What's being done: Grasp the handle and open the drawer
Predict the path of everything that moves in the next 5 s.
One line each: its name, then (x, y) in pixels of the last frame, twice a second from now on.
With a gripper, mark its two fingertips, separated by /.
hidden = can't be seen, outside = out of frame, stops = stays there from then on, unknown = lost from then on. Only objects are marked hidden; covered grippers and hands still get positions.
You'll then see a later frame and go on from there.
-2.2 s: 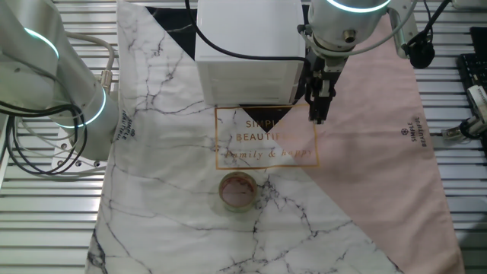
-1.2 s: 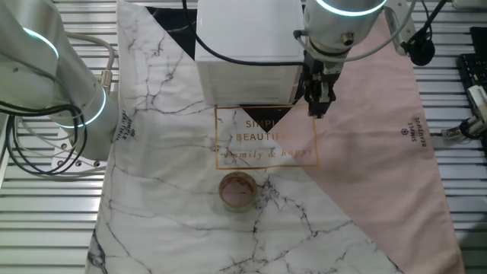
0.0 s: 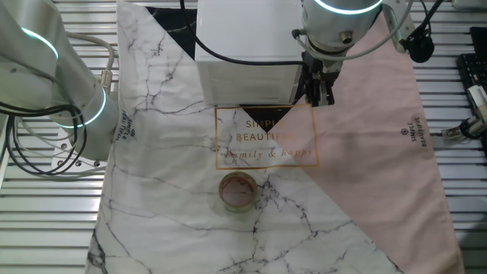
gripper: (310, 100)/(310, 100) (310, 99)/(310, 99) (309, 98)/(309, 98) (309, 98)/(309, 98) (331, 91)/(331, 91) (363, 75)/(363, 75) (359, 65)/(359, 65) (366, 47)/(366, 47) (361, 40)/(361, 40) (361, 41)/(361, 41) (356, 47)/(356, 47)

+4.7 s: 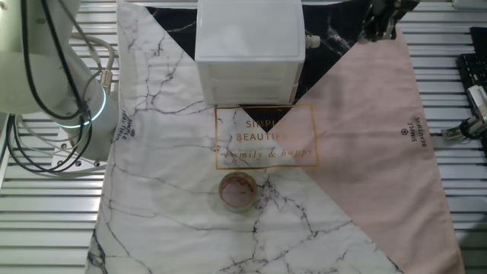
gripper: (359, 45)/(359, 45) (356, 49)/(356, 49) (351, 52)/(351, 52) (352, 51)/(352, 51) (352, 50)/(352, 50) (348, 52)/(348, 52) (343, 54)/(343, 54) (337, 56)/(337, 56) (335, 56)/(335, 56) (331, 57)/(331, 57) (331, 57)/(331, 57)

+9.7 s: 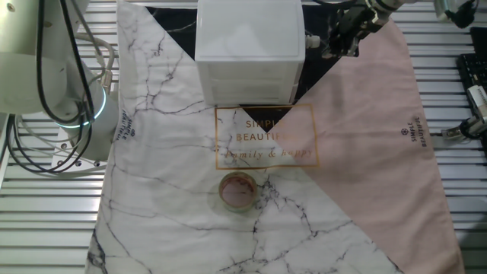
gripper: (325, 57)/(325, 57) (323, 59)/(323, 59) (320, 61)/(320, 61) (319, 62)/(319, 62) (318, 61)/(318, 64) (318, 54)/(319, 71) (316, 54)/(317, 73) (316, 54)/(317, 73) (315, 54)/(316, 73) (313, 54)/(314, 73) (311, 57)/(311, 71)

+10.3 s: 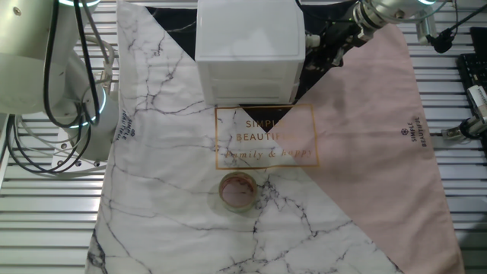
translucent white plastic drawer: (250, 64) (253, 63) (253, 63) (257, 62) (257, 62) (257, 62) (257, 62) (258, 62) (259, 62) stops
gripper: (308, 61)/(308, 68) (310, 61)/(310, 67) (310, 61)/(310, 67) (314, 60)/(314, 66) (312, 60)/(313, 66) (314, 60)/(314, 66) (314, 60)/(314, 66) (314, 61)/(315, 67) (317, 60)/(317, 66) stops

